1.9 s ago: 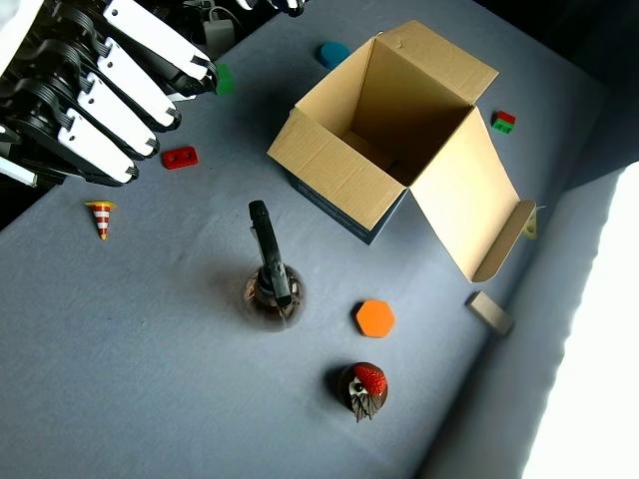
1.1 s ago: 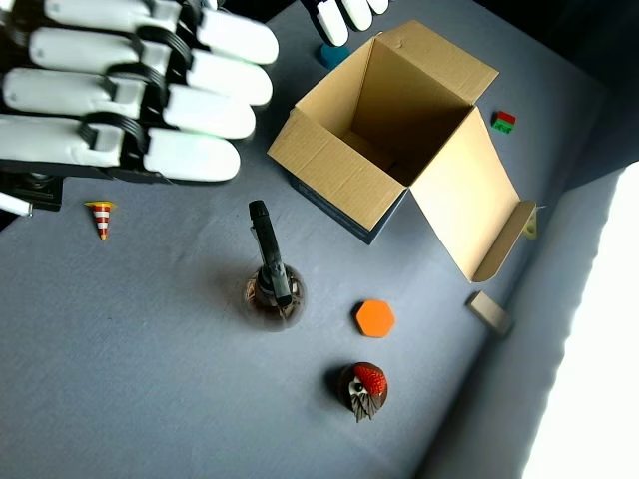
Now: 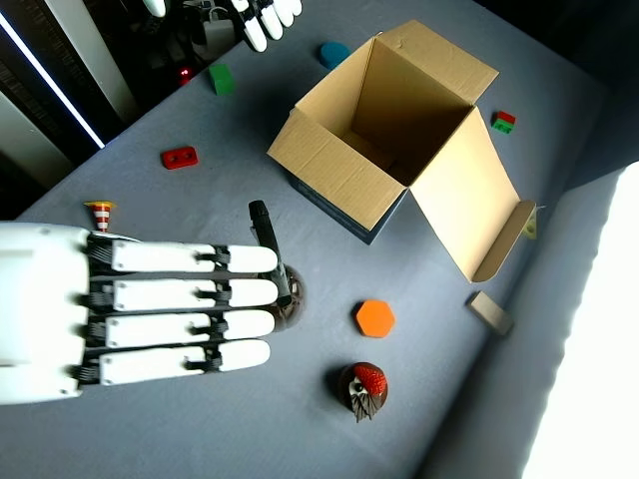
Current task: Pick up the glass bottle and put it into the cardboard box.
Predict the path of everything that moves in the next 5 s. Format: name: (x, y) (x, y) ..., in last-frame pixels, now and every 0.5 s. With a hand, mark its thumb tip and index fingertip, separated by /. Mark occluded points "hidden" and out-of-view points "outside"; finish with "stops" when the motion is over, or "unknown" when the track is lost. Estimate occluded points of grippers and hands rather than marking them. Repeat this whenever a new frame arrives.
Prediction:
glass spray bottle with black trigger: (273, 278) (273, 278) (273, 278) (273, 278) (272, 278) (270, 277) (269, 277) (267, 278) (260, 280) (260, 268) (280, 213)
left white robot hand: (165, 261)/(276, 259) (200, 269)/(313, 261) (220, 273)/(337, 269) (235, 274)/(354, 274) (243, 273)/(363, 272) (243, 274)/(361, 276) (242, 275)/(359, 277) (246, 276)/(334, 279) (247, 277)/(290, 279) (241, 259)/(286, 256) (252, 189)/(311, 171)
right white robot hand: (158, 14)/(261, 49) (131, 55)/(229, 92) (156, 73)/(246, 103) (171, 90)/(257, 116) (188, 102)/(269, 127) (204, 108)/(283, 133) (210, 110)/(287, 132) (214, 112)/(290, 132) stops

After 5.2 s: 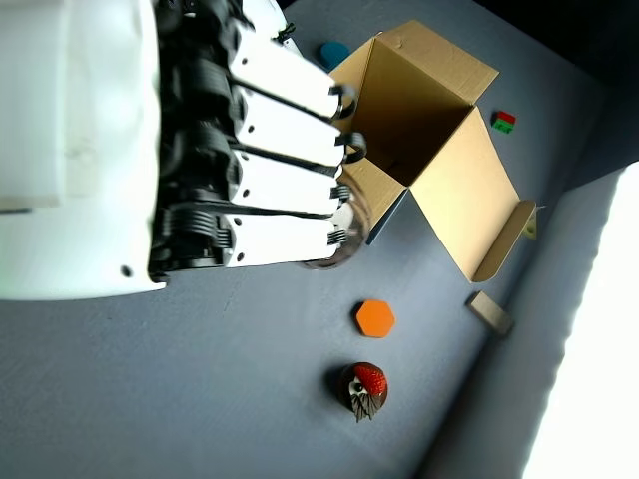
glass spray bottle with black trigger: (290, 185) (324, 98) (366, 48) (389, 50) (401, 75) (397, 100) (394, 111) (395, 117) (401, 123) (405, 127) (408, 130)
left white robot hand: (260, 155)/(323, 128) (295, 60)/(359, 20) (340, 11)/(402, 1) (367, 14)/(421, 2) (381, 40)/(430, 22) (378, 65)/(423, 48) (375, 76)/(418, 58) (373, 76)/(434, 53) (339, 69)/(419, 47) (252, 65)/(314, 64) (195, 97)/(225, 113)
right white robot hand: (217, 111)/(292, 131) (216, 111)/(291, 131) (215, 112)/(291, 131) (217, 114)/(293, 131) (223, 114)/(297, 131) (224, 112)/(298, 131) (224, 111)/(298, 131) (223, 110)/(298, 131) (219, 105)/(293, 126) (210, 96)/(282, 114) (161, 43)/(220, 77)

